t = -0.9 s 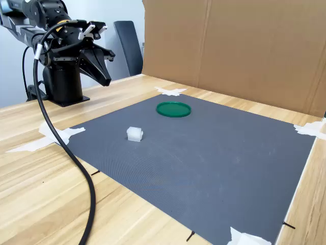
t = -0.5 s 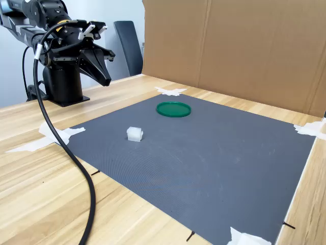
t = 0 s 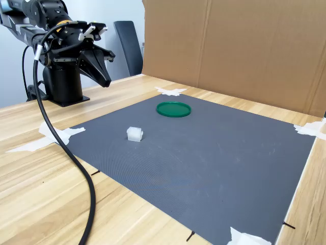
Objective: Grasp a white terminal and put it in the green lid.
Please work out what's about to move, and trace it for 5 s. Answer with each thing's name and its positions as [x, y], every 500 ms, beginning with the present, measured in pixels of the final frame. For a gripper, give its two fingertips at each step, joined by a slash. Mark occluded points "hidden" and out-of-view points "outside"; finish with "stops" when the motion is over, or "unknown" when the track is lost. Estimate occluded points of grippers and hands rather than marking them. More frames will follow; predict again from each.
black robot gripper: [106, 85]/[108, 84] [110, 40]/[113, 39] [120, 26]/[123, 25] [130, 12]/[133, 11] outside [174, 22]/[176, 21] [145, 44]/[147, 43] [149, 53]/[152, 52] [122, 82]/[125, 81] [116, 104]/[121, 101] [120, 118]/[128, 109]

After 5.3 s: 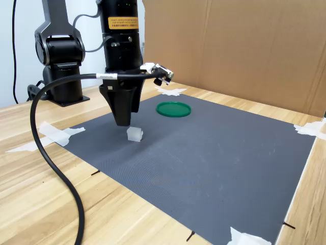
white terminal block: [135, 134] [135, 134] [135, 134] [135, 134] [135, 134] hidden hidden hidden hidden [169, 105] [169, 105]
black robot gripper: [123, 126]/[133, 112] [126, 135]/[135, 120] [128, 144]/[137, 129] [130, 146]/[137, 133] [131, 146]/[136, 136] [133, 142]/[136, 135] [164, 106]/[163, 102] [177, 92]/[173, 88] [184, 84]/[178, 80] [192, 77]/[182, 73] [162, 34]/[157, 31]

